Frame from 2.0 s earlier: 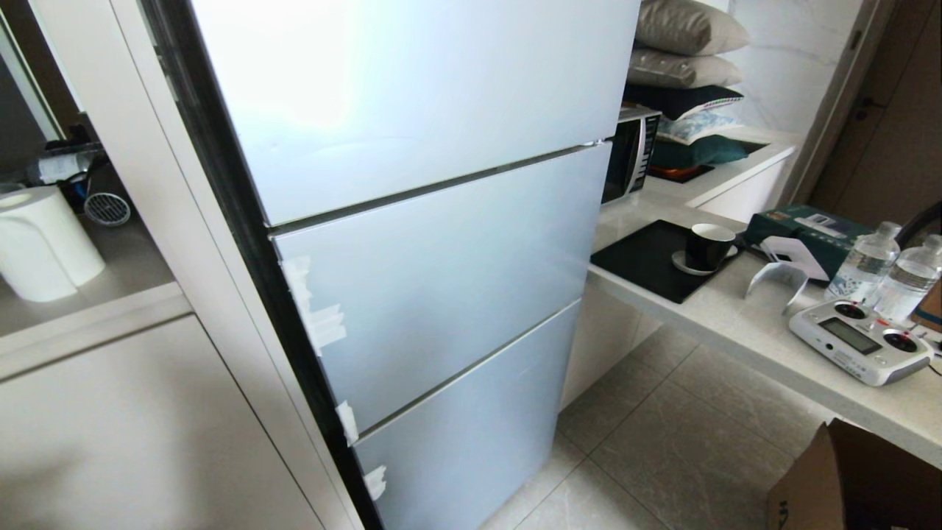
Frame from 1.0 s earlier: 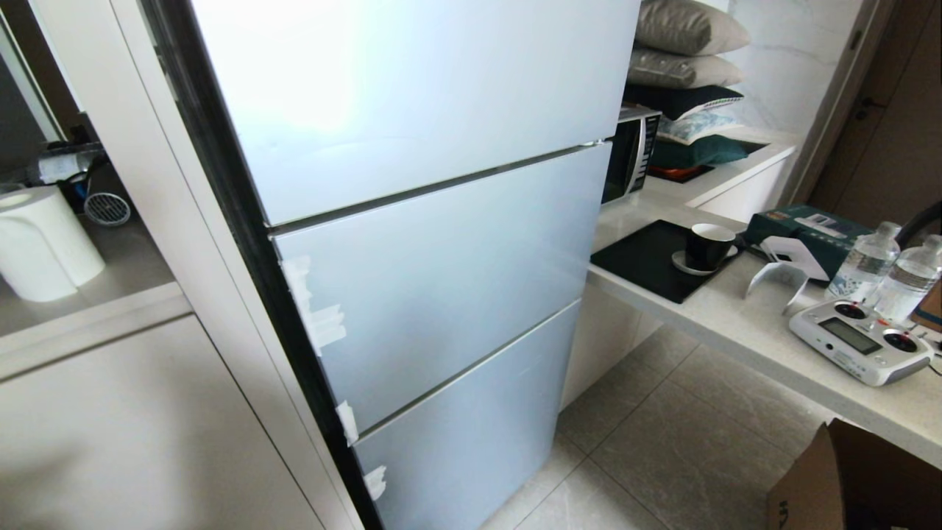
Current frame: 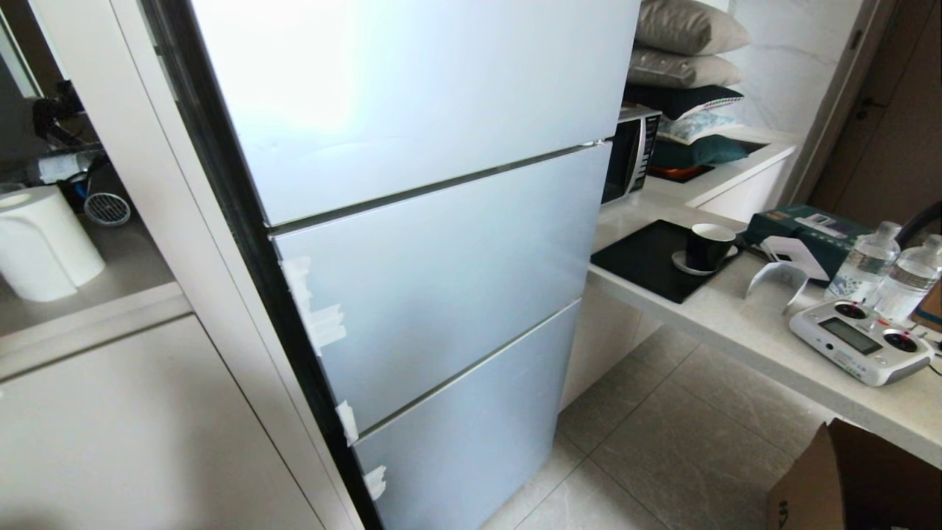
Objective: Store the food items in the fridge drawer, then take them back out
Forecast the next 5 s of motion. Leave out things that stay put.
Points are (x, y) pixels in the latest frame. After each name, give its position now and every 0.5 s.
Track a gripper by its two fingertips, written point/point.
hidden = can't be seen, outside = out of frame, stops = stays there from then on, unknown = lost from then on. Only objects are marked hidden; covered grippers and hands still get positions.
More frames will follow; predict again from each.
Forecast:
silver middle fridge door: (446, 277) (446, 277) (446, 277) (446, 277) (446, 277) (446, 277) (446, 277) (450, 282) (452, 286) (455, 289) (461, 296)
left gripper: outside (169, 256)/(172, 265) (217, 255)/(219, 263) (256, 256)/(258, 264) (275, 263)/(276, 270) (280, 271)/(281, 279) (283, 276)/(284, 283) (293, 285)/(294, 293) (297, 295)/(299, 302) (305, 303)/(307, 310) (319, 311)/(321, 320)

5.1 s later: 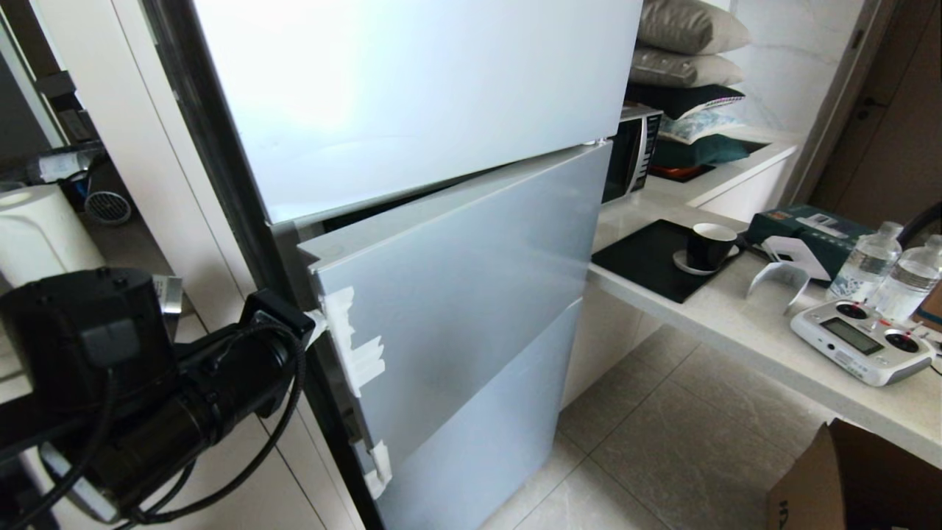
silver middle fridge door: (462, 297) (505, 311) (548, 325) (707, 334) (746, 307) (753, 284) (751, 289) (749, 295) (767, 303) (840, 320) (891, 329)
clear plastic fridge drawer: hidden hidden (440, 290) (440, 290) (440, 290) (440, 290) (440, 290) (440, 290) (464, 289) (556, 284) (667, 299)
red apple: hidden hidden (405, 272) (405, 272) (405, 272) (405, 272) (405, 272) (405, 272) (427, 271) (511, 267) (607, 274)
small orange pumpkin: hidden hidden (446, 269) (446, 269) (446, 269) (446, 269) (446, 269) (446, 269) (468, 269) (552, 268) (654, 283)
left gripper: (322, 314)/(325, 322) (361, 363)/(364, 372) (400, 412)/(403, 423) (297, 427)/(302, 439) (146, 406)/(152, 420) outside outside outside outside outside outside

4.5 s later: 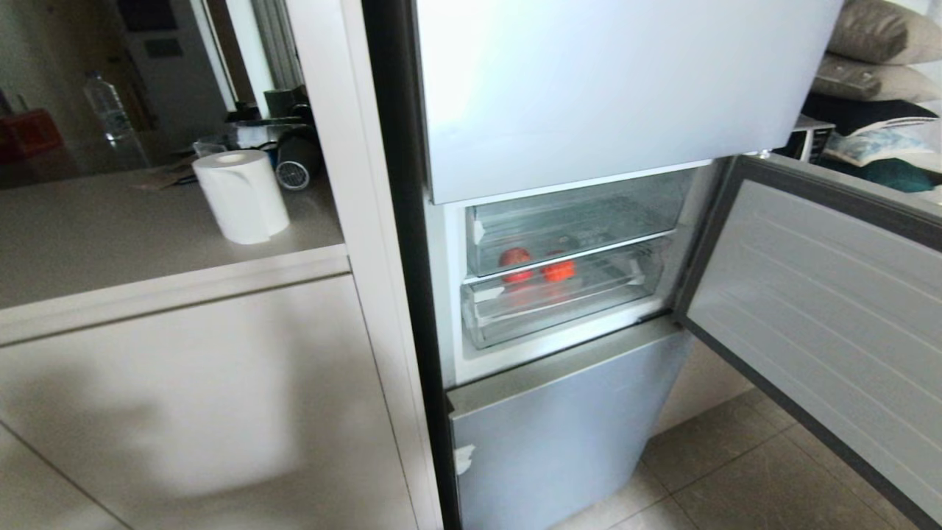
silver middle fridge door: (845, 321) (894, 330) (907, 333) stops
clear plastic fridge drawer: (562, 284) (675, 300) (704, 305) stops
red apple: (517, 266) (614, 275) (637, 278) stops
small orange pumpkin: (558, 268) (661, 284) (686, 289) stops
right gripper: outside outside outside (860, 418)/(862, 411) (752, 389)/(756, 383) (666, 361)/(691, 355) (618, 349)/(664, 341) (596, 346)/(646, 335) (590, 333)/(640, 323) (587, 322)/(639, 315) (585, 311)/(638, 307)

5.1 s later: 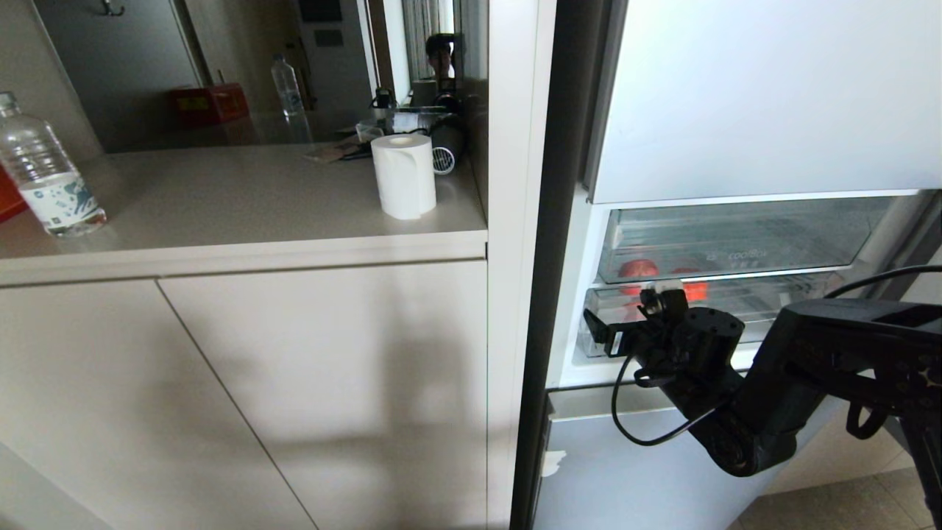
clear plastic fridge drawer: (704, 305) (704, 305) (704, 305) (704, 305) (704, 305) (704, 305) (707, 309) (719, 321) (727, 330) stops
red apple: (637, 278) (637, 278) (637, 278) (637, 278) (637, 278) (637, 278) (640, 281) (650, 294) (659, 305) stops
small orange pumpkin: (686, 289) (686, 289) (686, 289) (686, 289) (686, 289) (686, 289) (689, 292) (702, 303) (714, 312) stops
right gripper: (584, 309)/(637, 306) (584, 308)/(636, 305) (583, 308)/(634, 303) (582, 309)/(624, 305) (582, 311)/(614, 306) (583, 311)/(603, 308) (590, 315)/(598, 314) (603, 344)/(615, 341) (621, 378)/(650, 372) (678, 338)/(734, 336) (699, 297)/(747, 297)

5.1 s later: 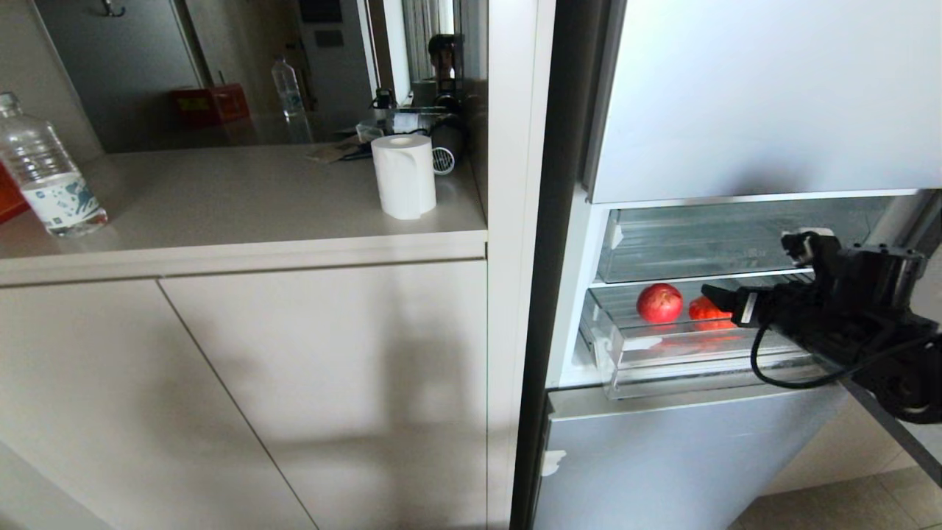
clear plastic fridge drawer: (727, 330) (733, 337) (739, 344) (745, 352) (752, 360) (764, 374) (777, 388) (781, 394) stops
red apple: (659, 305) (665, 312) (671, 318) (677, 325) (684, 333) (694, 345) (708, 360) stops
small orange pumpkin: (714, 312) (721, 320) (729, 328) (736, 336) (745, 345) (758, 358) (774, 373) (779, 379) stops
right gripper: (702, 287)/(745, 287) (714, 302)/(744, 300) (725, 317)/(743, 312) (736, 331)/(743, 325) (743, 346)/(750, 340) (763, 368)/(769, 363) (786, 392)/(792, 386) (777, 380)/(783, 374) (728, 362)/(736, 355) (690, 354)/(709, 342) (678, 361)/(715, 340)

